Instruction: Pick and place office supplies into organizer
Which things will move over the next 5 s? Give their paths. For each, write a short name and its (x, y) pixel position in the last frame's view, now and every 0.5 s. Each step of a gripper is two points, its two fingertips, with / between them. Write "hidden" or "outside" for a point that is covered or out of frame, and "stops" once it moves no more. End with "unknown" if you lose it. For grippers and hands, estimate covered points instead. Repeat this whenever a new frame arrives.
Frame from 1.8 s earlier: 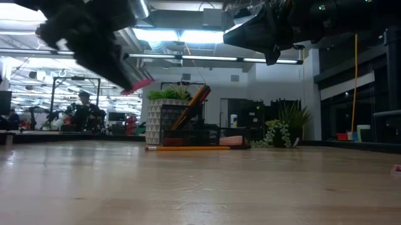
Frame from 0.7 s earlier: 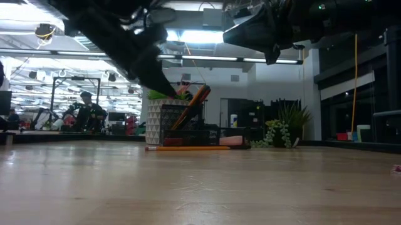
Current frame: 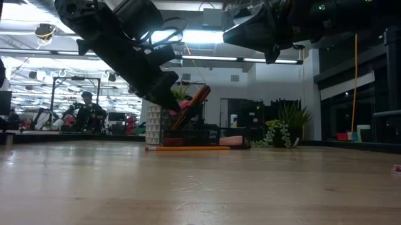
pink eraser: (180, 108) (180, 120) (179, 132) (178, 142) stops
robot's left gripper: (177, 108)/(179, 109) (175, 125)/(178, 126) (177, 129)/(179, 130) (194, 99)/(198, 102) (178, 42)/(178, 41) (150, 31)/(150, 31) (139, 45)/(139, 45) (139, 48)/(139, 48) (139, 53)/(139, 53) stops
robot's right gripper: (223, 42)/(223, 42) (222, 41)/(223, 41) (222, 41)/(222, 41) (223, 44)/(223, 44) (225, 54)/(225, 54) (229, 64)/(229, 64) (276, 65)/(275, 65) (334, 73)/(323, 79) (393, 133)/(372, 133) outside/(378, 157) outside/(393, 178)

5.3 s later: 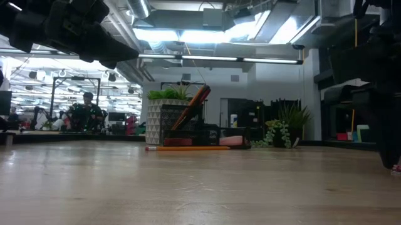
small pink clip: (397, 169) (396, 171) (393, 161) (336, 120) hidden hidden hidden hidden hidden hidden hidden
robot's right gripper: outside/(394, 179) outside outside (348, 124)/(342, 125) (244, 80)/(244, 83) (207, 79)/(209, 81) (193, 108)/(196, 109) (187, 125)/(190, 125) (188, 125)/(192, 126) (188, 125)/(191, 125) (185, 113)/(191, 113)

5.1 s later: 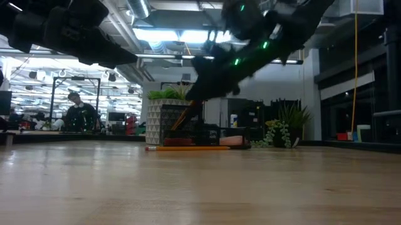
orange pencil: (189, 148) (189, 148) (189, 148) (189, 148) (189, 148) (189, 148) (189, 148) (189, 148) (189, 148) (186, 149) (173, 150)
robot's left gripper: (137, 59)/(137, 59) (135, 67)/(135, 67) (150, 73)/(150, 73) (167, 95)/(167, 94) (178, 122)/(178, 123) (180, 136)/(182, 138) (175, 138)/(178, 140) (173, 146)/(175, 149) (172, 149)/(174, 150) (164, 152)/(164, 152) (141, 155)/(141, 156)
robot's right gripper: (185, 101)/(192, 103) (215, 62)/(216, 62) (241, 32)/(241, 33) (260, 39)/(260, 39) (261, 46)/(261, 47) (262, 52)/(262, 52) (263, 56)/(262, 56) (261, 46)/(261, 47) stops

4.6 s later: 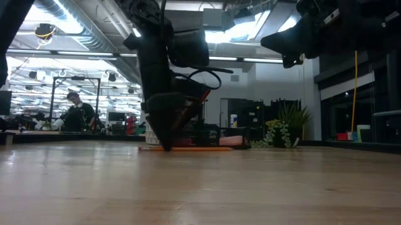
orange pencil: (185, 149) (170, 150) (170, 150) (170, 150) (176, 150) (180, 150) (180, 150) (180, 150) (178, 150) (172, 143) (172, 118)
robot's left gripper: (160, 153)/(161, 153) (141, 155)/(141, 156) (147, 154)/(147, 156) (152, 154)/(151, 156) (174, 147)/(173, 147) (173, 147)/(172, 148) (179, 145)/(179, 146) (173, 151)/(174, 152) (172, 152)/(172, 153) (161, 153)/(161, 153) (161, 119)/(161, 119)

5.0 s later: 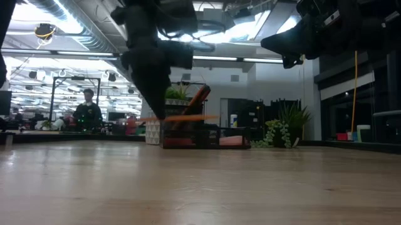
orange pencil: (172, 118) (174, 61) (180, 125) (199, 156) (213, 160) stops
robot's left gripper: (161, 119)/(161, 119) (177, 59)/(177, 59) (181, 62)/(181, 62) (175, 71)/(175, 71) (175, 54)/(175, 54) (169, 44)/(169, 44) (170, 47)/(170, 47) (141, 48)/(141, 48) (133, 54)/(133, 54) (130, 60)/(130, 60) (129, 62)/(129, 61)
robot's right gripper: (261, 46)/(261, 47) (261, 46)/(261, 47) (261, 46)/(261, 46) (261, 46)/(261, 47) (262, 52)/(262, 52) (263, 52)/(263, 52) (252, 61)/(252, 62) (236, 76)/(234, 77) (237, 114)/(224, 114) (242, 143)/(229, 139) (239, 152)/(228, 148)

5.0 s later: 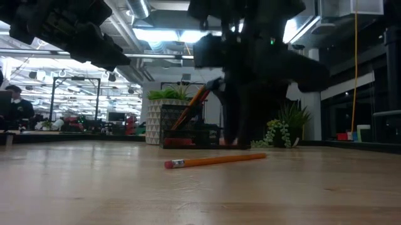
robot's right gripper: (239, 152)/(228, 148) (247, 181)/(234, 174) (245, 180)/(238, 177) (244, 179)/(239, 177) (241, 172)/(237, 171) (226, 134)/(222, 134) (231, 142)/(226, 142) (231, 147)/(222, 146) (233, 178)/(225, 173) (239, 181)/(232, 176) (242, 181)/(238, 179)

